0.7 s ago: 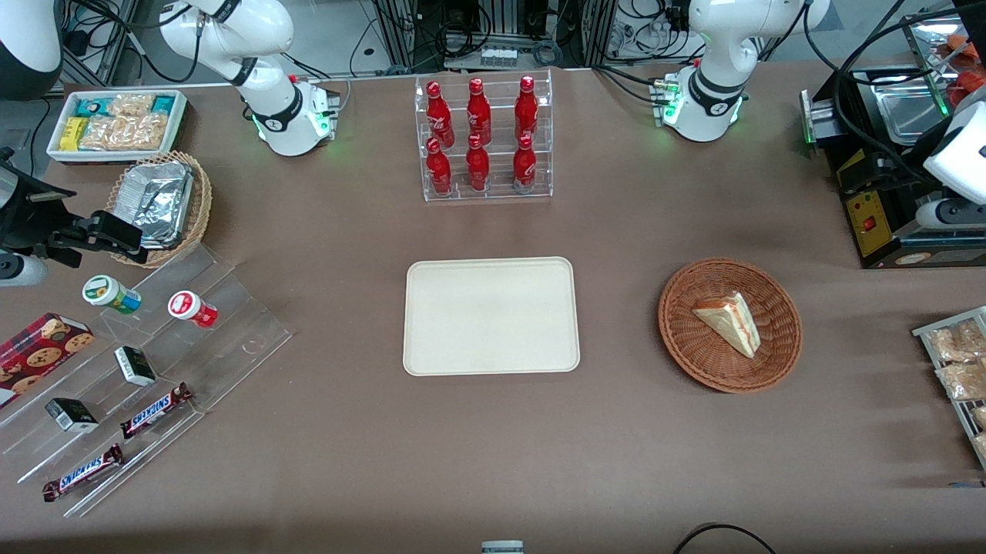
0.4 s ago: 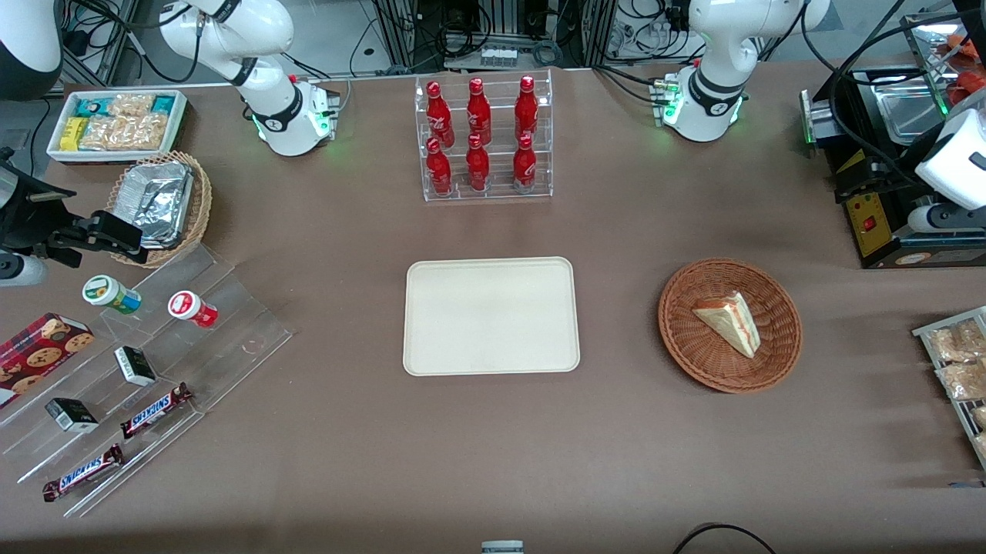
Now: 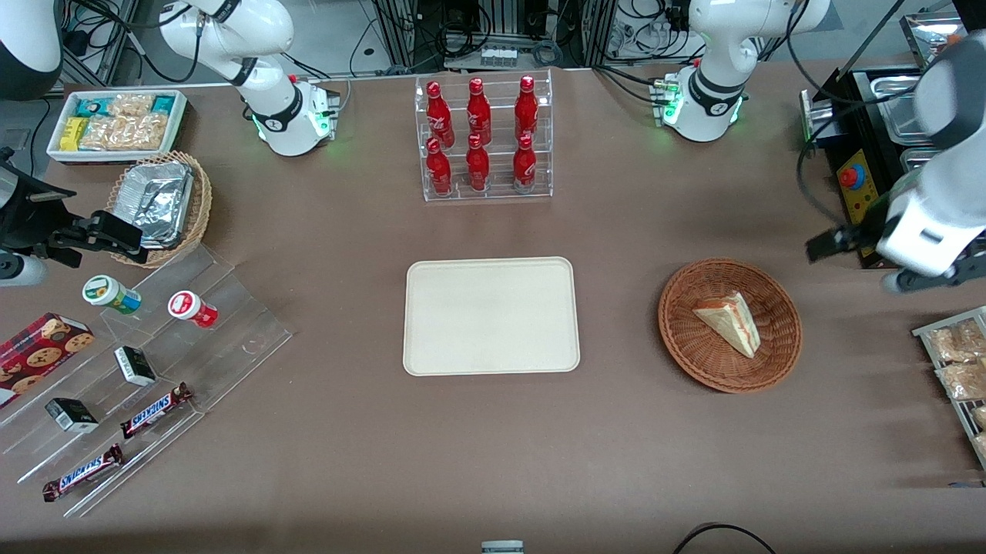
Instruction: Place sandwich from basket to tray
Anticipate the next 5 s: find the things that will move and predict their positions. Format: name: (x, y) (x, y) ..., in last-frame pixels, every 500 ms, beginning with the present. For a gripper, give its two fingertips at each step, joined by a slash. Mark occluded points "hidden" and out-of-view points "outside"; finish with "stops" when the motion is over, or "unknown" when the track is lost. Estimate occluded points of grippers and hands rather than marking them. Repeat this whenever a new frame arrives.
triangular sandwich: (730, 322) (730, 322) (730, 322) (730, 322) (730, 322) (737, 308) (683, 290) (574, 288) (512, 306) (502, 317) (496, 326)
gripper: (812, 258)/(867, 245) (765, 309)/(798, 280) (740, 323)/(766, 293) (720, 324)/(746, 295) (722, 319)/(734, 306) (740, 303)/(747, 295) (690, 267)/(698, 263) (559, 250)/(567, 249) (499, 294)/(506, 294) (494, 303)/(500, 302) (485, 304)/(507, 302)

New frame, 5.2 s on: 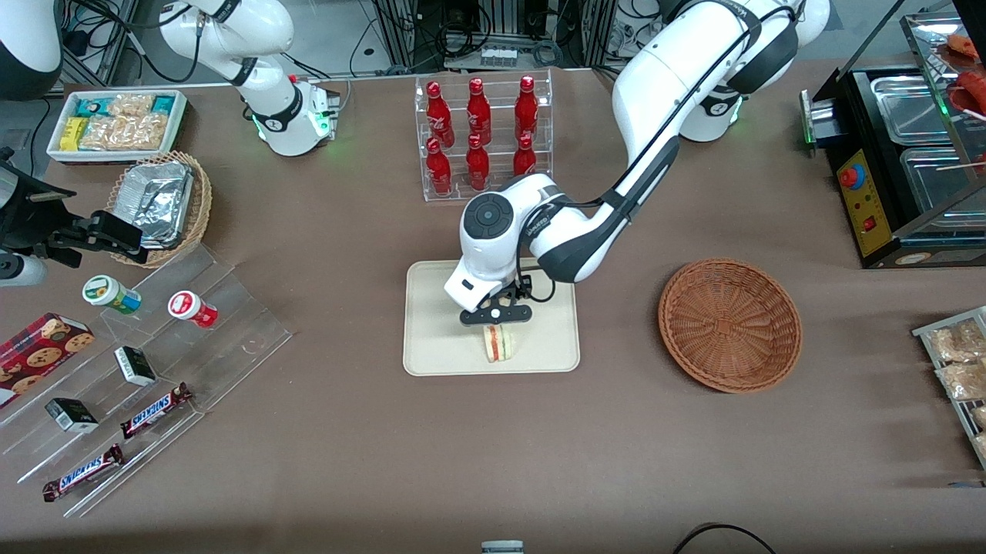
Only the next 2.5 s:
gripper: (478, 305)/(513, 302) (513, 289)/(560, 277) (635, 250)/(689, 227) (767, 216)/(830, 201) (847, 194)/(912, 189) (853, 189)/(918, 186)

